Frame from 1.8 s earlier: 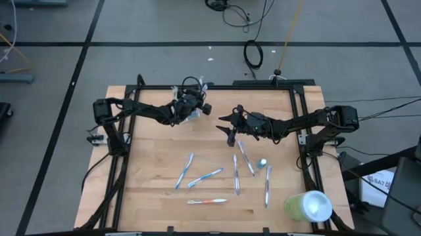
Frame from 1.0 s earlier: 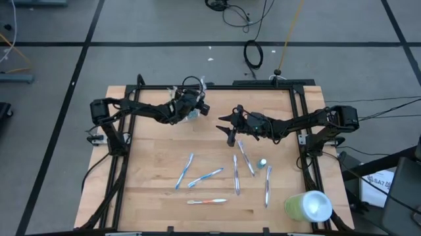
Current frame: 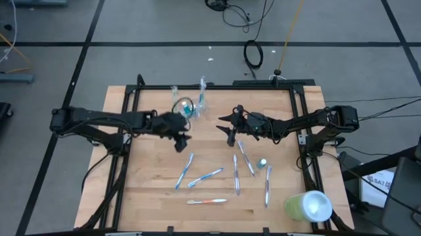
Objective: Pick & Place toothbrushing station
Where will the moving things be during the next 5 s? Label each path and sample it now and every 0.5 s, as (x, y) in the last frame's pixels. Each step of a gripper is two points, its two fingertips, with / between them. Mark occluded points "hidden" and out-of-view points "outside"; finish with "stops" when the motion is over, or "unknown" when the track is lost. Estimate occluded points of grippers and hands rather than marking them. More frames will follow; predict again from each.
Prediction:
blue and white wrapped toothbrush: (184, 171) (184, 171) (184, 171) (183, 169) (181, 157) (180, 133) (175, 103) (175, 96) (179, 101) (181, 105) (181, 106)
robot's left gripper: (188, 131)/(191, 137) (185, 147)/(188, 154) (186, 158)/(190, 164) (188, 161)/(191, 166) (191, 158)/(191, 159) (183, 120)/(183, 120) (176, 96)/(176, 96) (177, 91)/(177, 91) (181, 97)/(182, 97) (182, 102)/(183, 102) (180, 101)/(185, 103)

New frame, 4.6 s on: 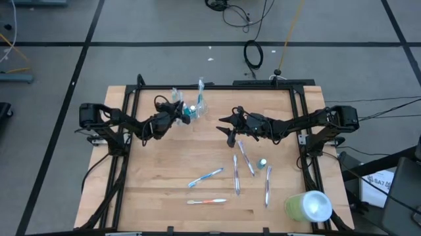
small teal bottle with white cap: (262, 163) (262, 163) (262, 163) (262, 163) (262, 163) hidden hidden hidden hidden (247, 161) (229, 154)
robot's left gripper: (181, 102)/(184, 102) (179, 100)/(186, 104) (179, 98)/(187, 102) (190, 117)/(194, 126) (190, 120)/(194, 129) (190, 121)/(194, 129) (190, 121)/(194, 130) (190, 121)/(194, 130) (190, 122)/(194, 130) (190, 122)/(194, 130) (197, 128)/(198, 138)
robot's right gripper: (217, 127)/(219, 120) (217, 127)/(219, 120) (217, 127)/(219, 120) (216, 130)/(218, 124) (231, 154)/(233, 146) (258, 164)/(261, 158) (264, 161)/(269, 156) (263, 163)/(267, 158) (264, 163)/(267, 159) (254, 163)/(257, 159) (229, 154)/(229, 150)

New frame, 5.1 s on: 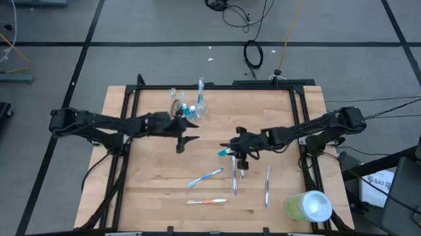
small teal bottle with white cap: (225, 152) (220, 150) (220, 149) (218, 147) (218, 146) (218, 146) (215, 132) (205, 112) (195, 101) (190, 101) (185, 101)
robot's left gripper: (198, 128)/(199, 137) (212, 141)/(210, 149) (218, 144)/(217, 152) (219, 143)/(217, 152) (218, 146)/(217, 150) (218, 146)/(217, 150) (218, 139)/(217, 143) (201, 102)/(204, 105) (191, 100)/(196, 101) (188, 99)/(193, 101) (186, 101)/(190, 102)
robot's right gripper: (228, 154)/(228, 150) (223, 151)/(223, 147) (221, 151)/(221, 146) (218, 148)/(218, 144) (218, 149)/(218, 144) (218, 149)/(218, 143) (221, 136)/(222, 126) (228, 136)/(230, 127) (229, 131)/(231, 123) stops

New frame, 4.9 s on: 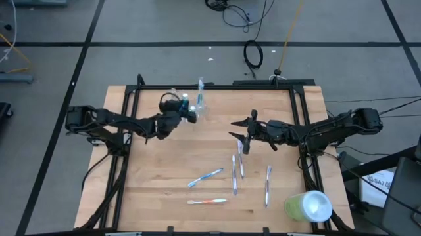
small teal bottle with white cap: (185, 101) (187, 103) (188, 106) (187, 109) stops
robot's left gripper: (185, 100)/(189, 101) (186, 104)/(189, 105) (189, 105)/(192, 107) (190, 105)/(194, 108) (188, 101)/(196, 107) (200, 123)/(202, 133) (197, 148)/(197, 158) (194, 151)/(193, 162) (184, 149)/(183, 160) stops
robot's right gripper: (229, 132)/(231, 124) (229, 132)/(231, 124) (229, 132)/(231, 123) (229, 131)/(231, 123) (229, 131)/(231, 124) (229, 132)/(231, 124) (226, 137)/(228, 127) (210, 159)/(210, 149) (205, 176)/(203, 167) (206, 182)/(204, 174) (205, 176)/(204, 175)

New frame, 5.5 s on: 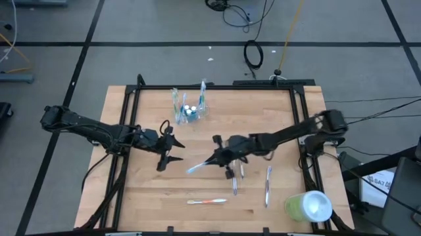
blue and white wrapped toothbrush: (203, 165) (219, 148) (216, 140) (209, 140) (205, 140) (205, 139) (204, 139) (203, 139) (204, 138) (209, 139) (208, 138)
robot's left gripper: (185, 148)/(183, 159) (191, 139)/(190, 151) (202, 133)/(202, 146) (202, 132)/(201, 145) (202, 132)/(201, 145) (201, 135)/(201, 140) (202, 138)/(202, 138) (203, 140)/(203, 140) (206, 139)/(207, 139) (213, 140)/(213, 140) (212, 139)/(212, 139)
robot's right gripper: (206, 164)/(206, 163) (223, 146)/(223, 145) (211, 143)/(211, 142) (210, 140)/(210, 139) (204, 142)/(204, 141) (204, 141)/(204, 140) (203, 143)/(203, 139) (204, 142)/(204, 135) (205, 146)/(205, 138) stops

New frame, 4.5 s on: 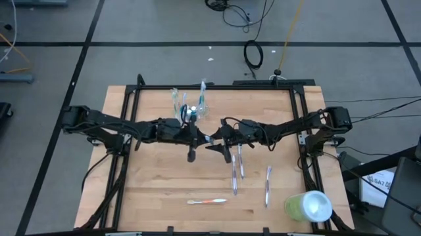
blue and white wrapped toothbrush: (209, 139) (208, 138) (208, 139) (209, 137) (210, 133) (205, 116) (201, 100) (203, 101) (205, 101) stops
robot's left gripper: (213, 140)/(213, 140) (212, 139)/(212, 139) (212, 138)/(212, 140) (210, 137)/(210, 143) (198, 137)/(199, 143) (173, 111)/(176, 118) (169, 111)/(172, 118) (169, 111)/(172, 118) (169, 112)/(172, 118) (169, 112)/(172, 118) (176, 129)/(177, 135)
robot's right gripper: (206, 147)/(205, 140) (206, 144)/(206, 140) (206, 142)/(206, 141) (206, 142)/(206, 141) (206, 141)/(206, 140) (206, 104)/(207, 104) (197, 93)/(197, 92) (199, 100)/(199, 99) (198, 101)/(201, 97) (210, 102)/(214, 97) (218, 133)/(220, 127)

